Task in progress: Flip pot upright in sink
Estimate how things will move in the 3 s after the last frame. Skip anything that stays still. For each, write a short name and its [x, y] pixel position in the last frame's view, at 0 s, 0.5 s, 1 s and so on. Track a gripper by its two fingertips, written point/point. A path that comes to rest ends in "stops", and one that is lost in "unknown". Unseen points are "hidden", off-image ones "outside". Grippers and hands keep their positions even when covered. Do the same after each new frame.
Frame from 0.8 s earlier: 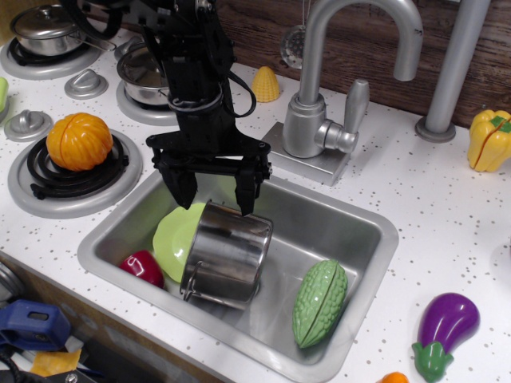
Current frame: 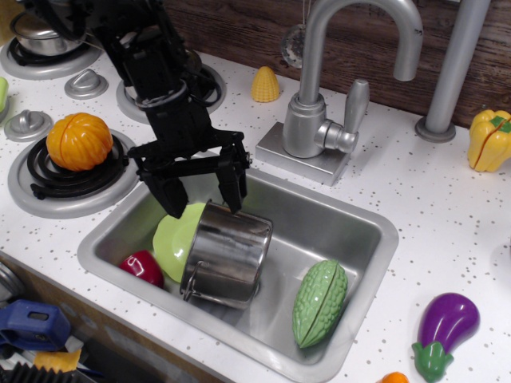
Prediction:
steel pot: [227, 255] [227, 255] [227, 255] [227, 255] [232, 260] [219, 257] [203, 235]
black robot gripper: [177, 217]/[236, 212] [187, 226]/[234, 210] [197, 238]/[234, 213] [213, 246]/[238, 226] [232, 243]/[240, 238] [236, 239]/[247, 236] [236, 231]/[248, 231]

